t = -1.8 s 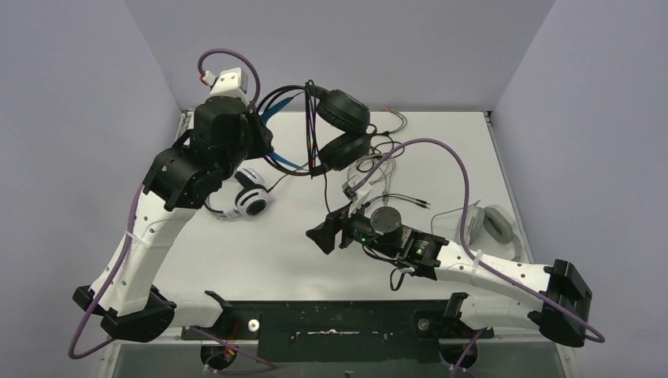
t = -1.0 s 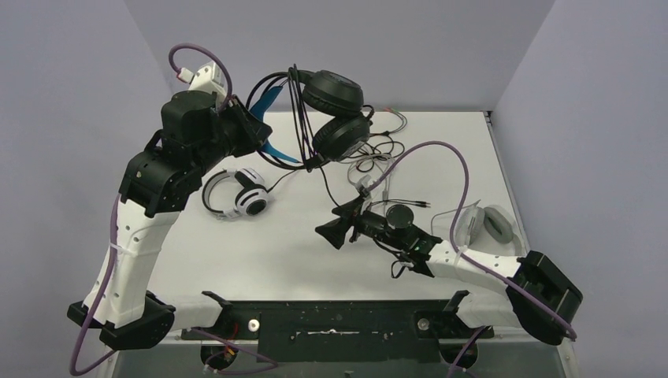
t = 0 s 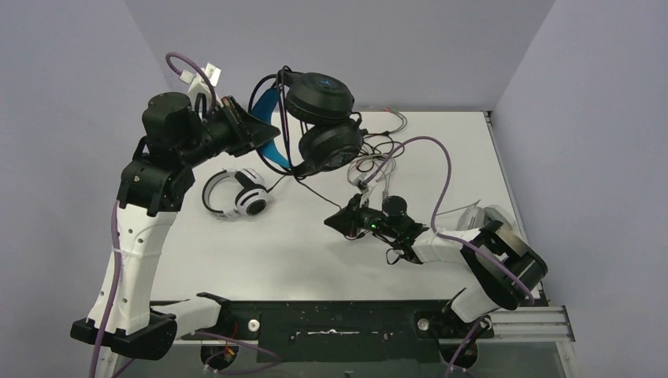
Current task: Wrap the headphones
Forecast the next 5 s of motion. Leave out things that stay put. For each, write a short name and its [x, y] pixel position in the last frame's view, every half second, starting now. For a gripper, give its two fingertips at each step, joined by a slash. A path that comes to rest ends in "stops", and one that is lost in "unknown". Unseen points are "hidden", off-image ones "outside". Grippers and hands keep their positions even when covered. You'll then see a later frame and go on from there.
black and blue headphones: [308, 122] [307, 216] [310, 234] [315, 235] [321, 215] [325, 183] [328, 148] [324, 139] [318, 134] [313, 138] [309, 143]
robot's left gripper: [276, 129]/[278, 129] [276, 182]/[277, 184] [274, 190]/[275, 192] [287, 192]/[288, 194] [288, 183]/[290, 184] [281, 167]/[283, 168] [278, 149]/[281, 149] [276, 143]/[279, 143] [268, 138]/[271, 138] [265, 141]/[267, 141] [264, 146]/[266, 146]
robot's right gripper: [326, 220]/[326, 219] [351, 203]/[351, 202] [369, 194]/[369, 194] [372, 189]/[373, 189] [359, 197]/[359, 197] [325, 197]/[326, 197] [306, 211]/[310, 208] [310, 224]/[323, 214] [349, 229]/[373, 223] [330, 214]/[351, 232] [316, 208]/[329, 235]

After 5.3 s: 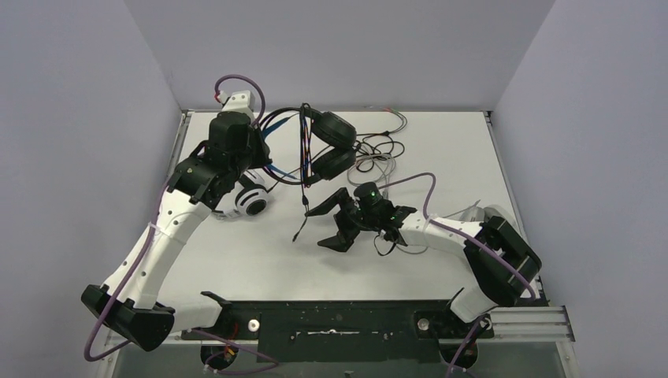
black and blue headphones: [310, 144] [307, 139] [308, 137] [307, 136] [305, 136] [303, 136] [312, 172] [313, 240] [316, 261] stops
robot's left gripper: [265, 148]/[267, 148] [262, 148]/[264, 148] [264, 147]/[266, 146] [264, 147]/[267, 146] [262, 148]/[265, 147] [262, 148]/[265, 147] [278, 158]/[280, 159] [284, 210]/[286, 212] [293, 225]/[294, 227] [293, 227]/[294, 229] [290, 229]/[291, 232]
robot's right gripper: [307, 214]/[318, 242] [320, 224]/[339, 230] [309, 230]/[325, 211] [293, 231]/[306, 212] [292, 219]/[303, 207] [294, 214]/[298, 209] [332, 197]/[333, 196] [340, 236]/[341, 235] [346, 249]/[348, 249] [346, 249]/[348, 249] [345, 243]/[353, 244]

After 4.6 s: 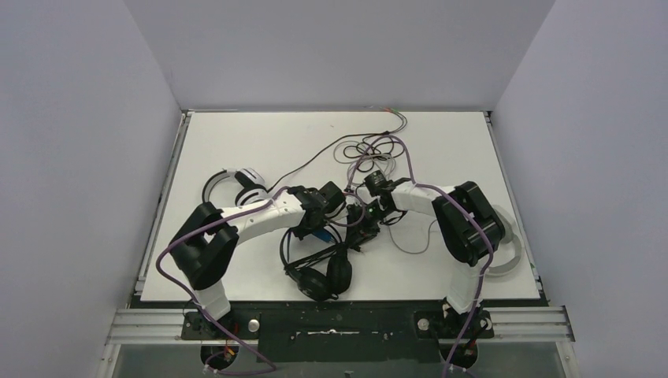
white and black headphones: [237, 193] [237, 193] [237, 193] [237, 193] [237, 193] [237, 193] [237, 193] [255, 180] [302, 162] [303, 142] [318, 142]
robot's left gripper: [292, 227]/[293, 229] [289, 229]/[291, 233] [282, 223]/[289, 238] [278, 197]/[290, 215] [173, 188]/[208, 180] [184, 207]/[207, 193] [201, 206]/[211, 201] [219, 188]/[220, 188] [261, 153]/[263, 153] [263, 140]/[265, 140] [282, 153]/[283, 152]
robot's right gripper: [346, 246]/[350, 246] [347, 241]/[356, 241] [366, 229]/[378, 229] [370, 227]/[385, 227] [369, 213]/[392, 207] [374, 203]/[399, 195] [379, 207]/[404, 198] [378, 207]/[404, 202] [338, 190]/[361, 191] [372, 177]/[397, 169] [366, 166]/[390, 151]

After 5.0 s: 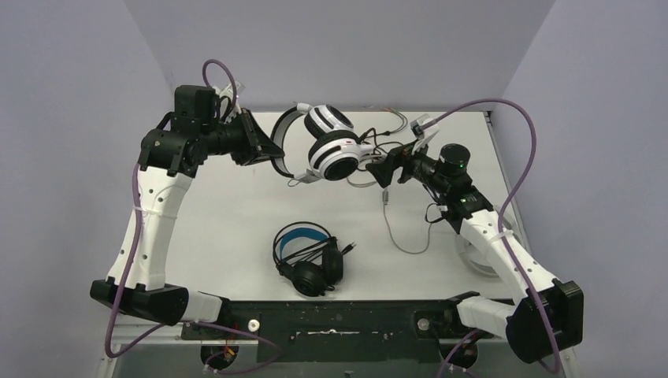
white and black headphones: [318, 142] [317, 141] [310, 125] [303, 115] [315, 106] [297, 80] [299, 91] [312, 124] [329, 170] [334, 192] [334, 190]
robot's left gripper: [282, 153]/[284, 152] [285, 149]/[286, 148] [290, 127]/[290, 126] [291, 112]/[292, 111] [294, 107]/[294, 106] [258, 96]/[259, 94] [261, 112]/[262, 111] [268, 132]/[270, 131] [294, 149]/[296, 150] [302, 167]/[304, 167] [297, 172]/[299, 173]
robot's right gripper: [367, 164]/[391, 150] [375, 163]/[401, 149] [347, 153]/[360, 140] [314, 162]/[321, 153] [303, 166]/[306, 164] [298, 179]/[299, 178] [297, 201]/[298, 200] [312, 192]/[313, 190] [340, 174]/[342, 172] [366, 155]/[367, 153] [371, 169]/[374, 166]

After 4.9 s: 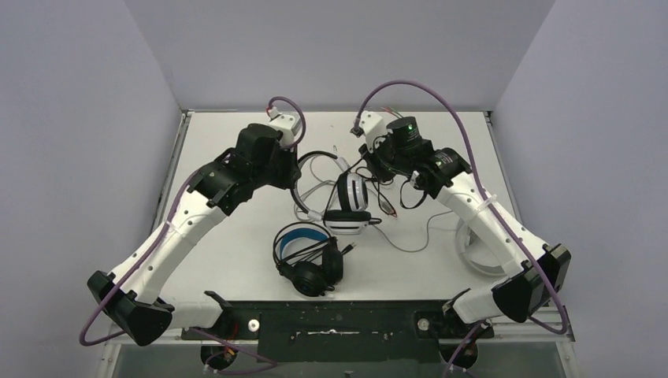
white and black headphones: [334, 194] [334, 169] [322, 133] [297, 95] [289, 83] [269, 72] [248, 86] [253, 109] [297, 152] [316, 180] [325, 168]
robot's left gripper: [298, 173]/[300, 173] [296, 167]/[297, 167] [289, 146]/[290, 145] [261, 114]/[262, 112] [258, 108]/[259, 106] [232, 94]/[233, 92] [202, 106]/[204, 104] [202, 117]/[204, 116] [257, 148]/[259, 148] [278, 157]/[280, 158] [287, 162]/[289, 163]
robot's right gripper: [369, 167]/[372, 164] [349, 168]/[361, 160] [328, 180]/[344, 172] [314, 199]/[324, 193] [309, 193]/[316, 189] [319, 211]/[321, 210] [342, 224]/[343, 223] [327, 228]/[328, 226] [346, 170]/[348, 168] [380, 123]/[382, 122] [366, 160]/[368, 159]

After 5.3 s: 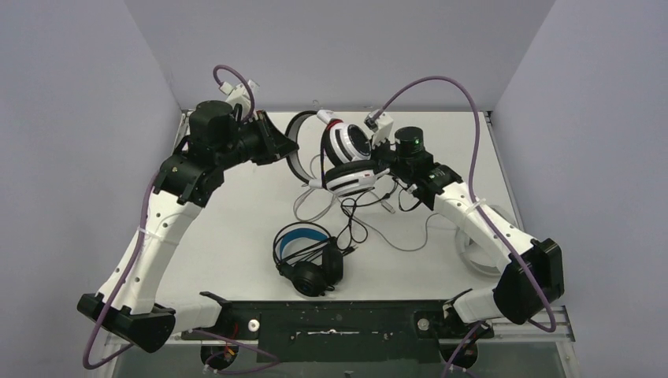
white and black headphones: [333, 154] [338, 110] [327, 89] [317, 78] [307, 67] [254, 38] [147, 3] [118, 8] [187, 19] [251, 37] [279, 50]
robot's left gripper: [296, 145]/[297, 145] [305, 104]/[307, 104] [297, 87]/[298, 86] [284, 77]/[285, 76] [274, 69]/[275, 68] [243, 39]/[244, 38] [101, 3]/[102, 0] [87, 22]/[87, 20] [177, 35]/[177, 33] [220, 48]/[221, 47] [246, 61]/[247, 59]
robot's right gripper: [347, 166]/[352, 164] [332, 169]/[350, 162] [324, 173]/[340, 165] [330, 197]/[339, 185] [329, 201]/[334, 193] [335, 196]/[335, 195] [406, 210]/[407, 210] [408, 211]/[420, 212] [359, 193]/[384, 183] [297, 156]/[317, 139] [279, 153]/[294, 142]

